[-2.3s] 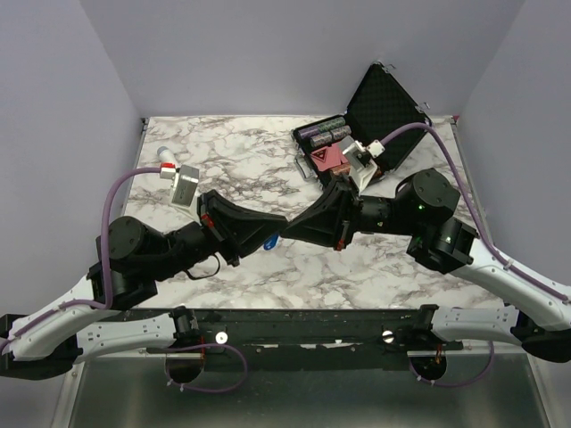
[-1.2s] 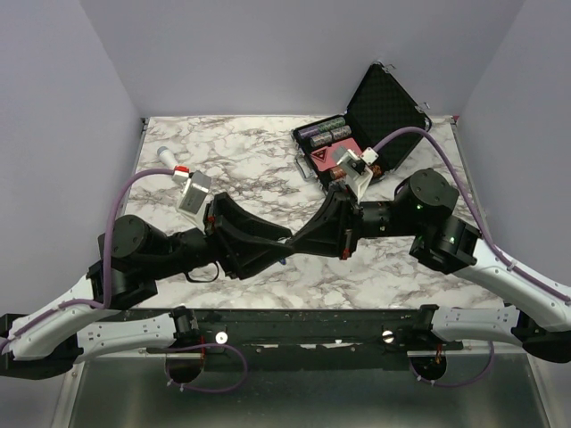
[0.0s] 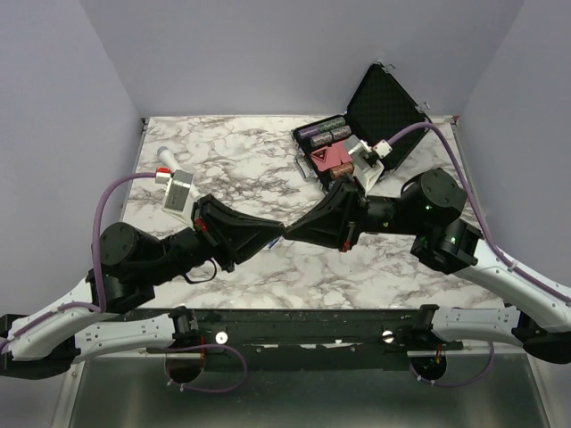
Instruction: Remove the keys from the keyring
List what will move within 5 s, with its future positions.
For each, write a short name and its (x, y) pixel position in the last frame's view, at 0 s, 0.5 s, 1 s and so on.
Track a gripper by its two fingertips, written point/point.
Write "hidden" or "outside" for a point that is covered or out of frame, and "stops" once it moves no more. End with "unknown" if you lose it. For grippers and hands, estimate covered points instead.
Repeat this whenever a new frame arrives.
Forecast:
blue key tag with ring: (274, 242) (276, 245) (280, 258) (285, 273) (283, 259) (278, 250) (271, 242) (267, 241) (268, 241) (273, 246) (278, 259)
small silver key: hidden hidden hidden hidden (289, 250) (285, 240) (279, 232) hidden hidden hidden hidden
robot's left gripper: (284, 225)/(284, 225) (284, 230)/(284, 230) (287, 244)/(287, 244) (291, 260)/(291, 260) (287, 249)/(293, 267) (248, 217)/(257, 246) (259, 210)/(267, 229) (281, 213)/(284, 218) (283, 217)/(283, 217) (290, 227)/(290, 227) (295, 243)/(295, 243)
robot's right gripper: (285, 232)/(285, 232) (283, 235)/(283, 235) (285, 246)/(285, 246) (289, 260)/(289, 260) (288, 256)/(288, 256) (284, 242)/(284, 242) (276, 233)/(276, 233) (275, 232)/(275, 232) (275, 230)/(275, 230) (279, 237)/(279, 237) (283, 251)/(283, 251)

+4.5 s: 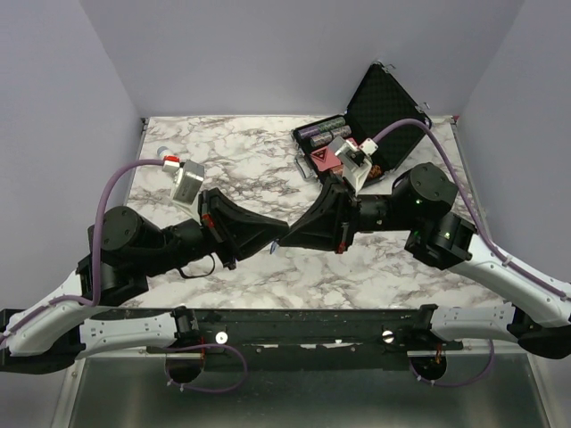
blue key tag with ring: (273, 246) (278, 259) (283, 270) (280, 262) (275, 251) (275, 243) (276, 240) (276, 241) (274, 242) (269, 250) (275, 248)
robot's left gripper: (290, 227)/(290, 227) (295, 244)/(295, 244) (302, 258)/(302, 258) (296, 241)/(300, 275) (276, 221)/(288, 247) (274, 223)/(279, 235) (281, 224)/(285, 232) (284, 228)/(284, 230) (283, 228)/(284, 230) (279, 244)/(279, 246) (274, 235)/(283, 263)
robot's right gripper: (279, 237)/(279, 237) (283, 251)/(283, 251) (288, 264)/(288, 264) (285, 256)/(285, 256) (281, 245)/(281, 245) (282, 238)/(282, 238) (282, 236)/(282, 236) (282, 235)/(282, 235) (282, 235)/(282, 235) (277, 247)/(277, 247) (279, 247)/(279, 247)

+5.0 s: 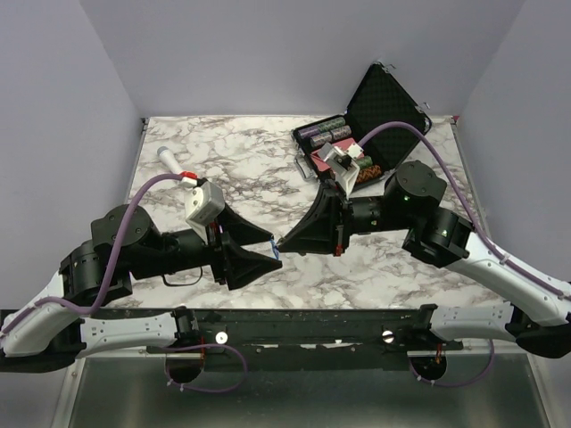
blue key tag with ring: (275, 249) (274, 241) (274, 236) (279, 231) (278, 232) (273, 235) (274, 243) (275, 248) (273, 254) (274, 260) (275, 264)
small silver key: (282, 241) (282, 236) (285, 226) (288, 224) (288, 224) (285, 226) hidden hidden hidden hidden hidden
robot's left gripper: (274, 236)/(282, 262) (257, 222)/(269, 249) (274, 202)/(282, 214) (279, 201)/(283, 209) (284, 208)/(286, 211) (284, 217)/(284, 217) (294, 228)/(294, 228) (293, 236)/(293, 236) (288, 242)/(288, 242) (290, 251)/(290, 251) (289, 256)/(289, 256)
robot's right gripper: (279, 247)/(279, 247) (280, 240)/(280, 240) (281, 231)/(281, 231) (285, 228)/(285, 228) (285, 227)/(285, 227) (281, 228)/(281, 228) (284, 236)/(284, 236) (284, 242)/(284, 242) (281, 249)/(281, 249) (282, 257)/(282, 257) (282, 261)/(282, 261)

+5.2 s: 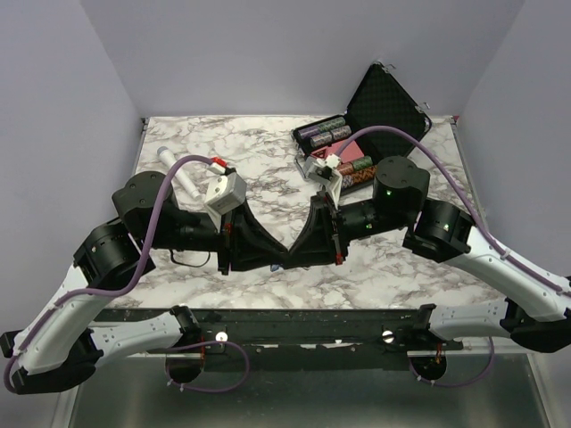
blue key tag with ring: (275, 266) (274, 246) (277, 240) (277, 235) (276, 236) hidden hidden (279, 259) (288, 280) (283, 276) (269, 259)
small silver key: hidden (284, 242) (288, 232) (288, 229) (288, 228) hidden hidden hidden hidden hidden (296, 235)
robot's left gripper: (289, 253)/(289, 261) (278, 228)/(287, 261) (236, 210)/(240, 231) (271, 211)/(275, 228) (277, 208)/(281, 223) (291, 217)/(291, 217) (289, 222)/(289, 222) (296, 245)/(296, 245) (301, 271)/(301, 271) (297, 269)/(297, 269) (275, 245)/(275, 245)
robot's right gripper: (282, 261)/(282, 261) (279, 248)/(279, 248) (285, 236)/(285, 236) (284, 232)/(284, 232) (284, 232)/(284, 232) (284, 232)/(284, 232) (283, 232)/(283, 232) (286, 253)/(286, 253) (292, 277)/(292, 277) (291, 273)/(291, 273) (295, 237)/(295, 237)

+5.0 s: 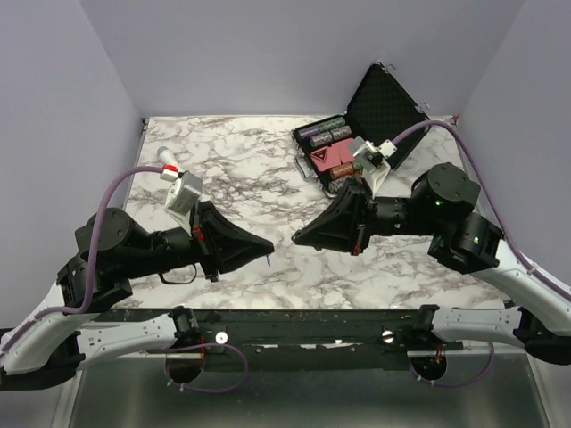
blue key tag with ring: (269, 259) hidden hidden hidden (247, 244) stops
small silver key: (296, 235) (323, 231) (350, 226) (352, 233) (339, 247) (329, 257) hidden (285, 235) stops
robot's left gripper: (274, 245)/(274, 245) (258, 221)/(258, 221) (264, 226)/(264, 226) (247, 219)/(277, 222) (215, 217)/(246, 221) (198, 244)/(227, 249) (185, 250)/(214, 252) (186, 250)/(214, 252) (189, 249)/(217, 250) (192, 248)/(221, 250) (196, 234)/(227, 235)
robot's right gripper: (295, 236)/(295, 236) (324, 219)/(324, 219) (355, 221)/(355, 221) (356, 227)/(356, 227) (334, 239)/(334, 239) (318, 244)/(318, 244) (304, 214)/(304, 214) (298, 207)/(327, 210) (336, 203)/(366, 206) (340, 221)/(370, 223) (357, 212)/(386, 221)

